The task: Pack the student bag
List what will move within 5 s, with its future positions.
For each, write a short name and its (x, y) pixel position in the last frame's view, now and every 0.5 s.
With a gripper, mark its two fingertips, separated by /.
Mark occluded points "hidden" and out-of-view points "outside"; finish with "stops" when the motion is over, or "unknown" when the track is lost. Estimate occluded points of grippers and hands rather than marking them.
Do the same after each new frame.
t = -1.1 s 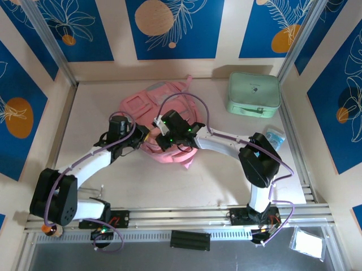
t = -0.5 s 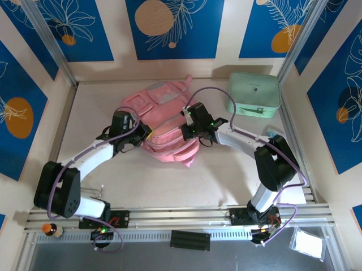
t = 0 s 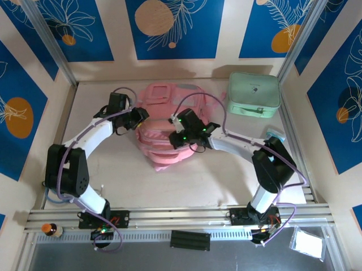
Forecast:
robot's left gripper: (142, 122)/(147, 117) (134, 132)/(141, 125) (145, 130)/(147, 127) (148, 129)/(148, 128) (148, 129)/(148, 128) (143, 130)/(149, 122) (96, 129)/(116, 120) (90, 138)/(111, 134) (102, 133)/(122, 132) (103, 131)/(123, 130) (105, 128)/(125, 128)
robot's right gripper: (171, 139)/(172, 139) (154, 142)/(154, 142) (155, 142)/(155, 142) (175, 143)/(176, 143) (187, 136)/(188, 136) (192, 126)/(204, 124) (229, 118)/(250, 122) (240, 133)/(260, 138) (233, 125)/(253, 126) stops

